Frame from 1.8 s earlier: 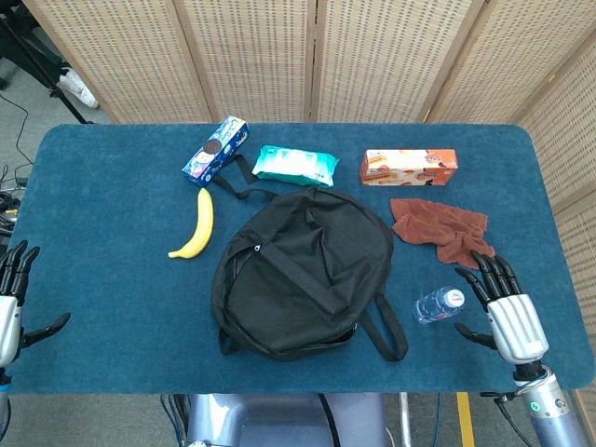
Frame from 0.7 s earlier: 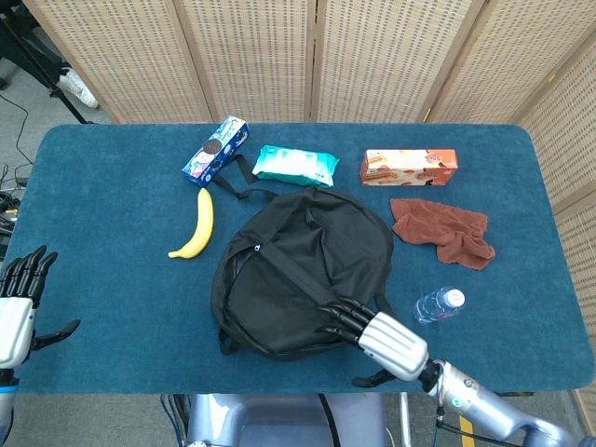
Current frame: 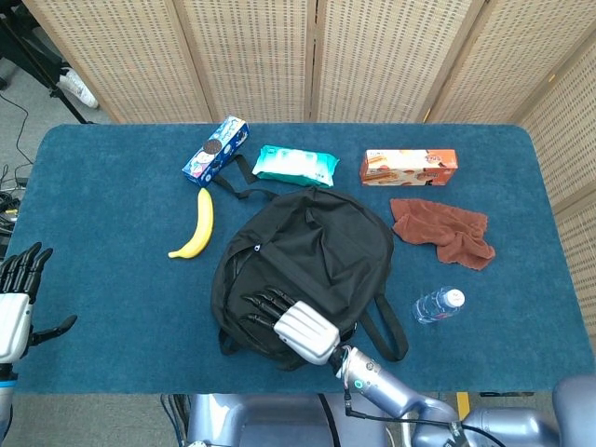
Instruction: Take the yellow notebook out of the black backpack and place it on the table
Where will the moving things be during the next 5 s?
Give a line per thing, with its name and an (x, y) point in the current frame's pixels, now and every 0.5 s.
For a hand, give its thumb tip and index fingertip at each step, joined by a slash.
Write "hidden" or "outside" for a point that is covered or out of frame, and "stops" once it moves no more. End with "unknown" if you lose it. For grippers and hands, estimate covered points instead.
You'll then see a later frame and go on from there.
left robot hand: (76, 317)/(52, 249) (74, 316)/(48, 248) (78, 317)/(54, 249) (140, 328)/(146, 267) (191, 336)/(212, 280) (240, 329)/(257, 281) (270, 318)/(282, 271) (270, 323)/(292, 275) (278, 318)/(297, 276) (289, 310)/(305, 272) (296, 301)/(312, 265)
right robot hand: (282, 367)/(244, 318) (270, 329)/(250, 302) (271, 314)/(262, 298) (282, 277)/(271, 259) (289, 265)/(277, 245) (288, 267)/(276, 248) (288, 268)/(277, 250) (297, 259)/(285, 240) (299, 260)/(286, 241) stops

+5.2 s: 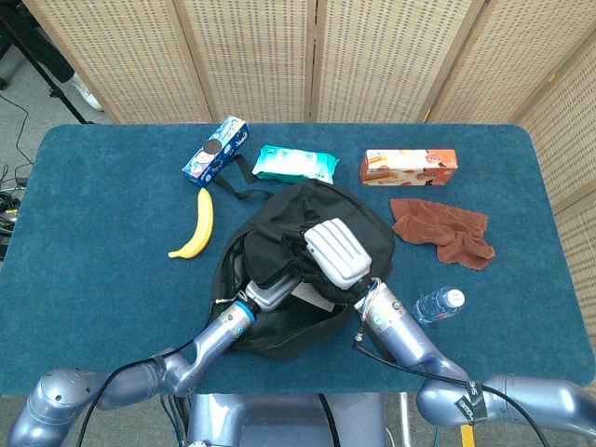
yellow notebook: (314, 271) (315, 264) hidden hidden hidden (307, 262) (295, 283) (237, 293) (179, 283) (124, 261) (127, 251)
left robot hand: (298, 297)/(314, 263) (300, 288)/(314, 256) (299, 280)/(311, 251) (299, 272)/(310, 247) (297, 266)/(307, 244) (284, 266)/(294, 250) (261, 276)/(271, 263) (219, 267)/(234, 249) (167, 249)/(184, 228) (109, 234)/(119, 210) (115, 226)/(112, 174)
right robot hand: (304, 261)/(290, 242) (308, 258)/(294, 239) (311, 256)/(298, 237) (314, 252)/(301, 233) (319, 248)/(306, 227) (328, 236)/(316, 213) (341, 224)/(331, 202) (350, 227)/(342, 205) (354, 232)/(345, 211) (353, 237)/(344, 216) (354, 241)/(345, 221)

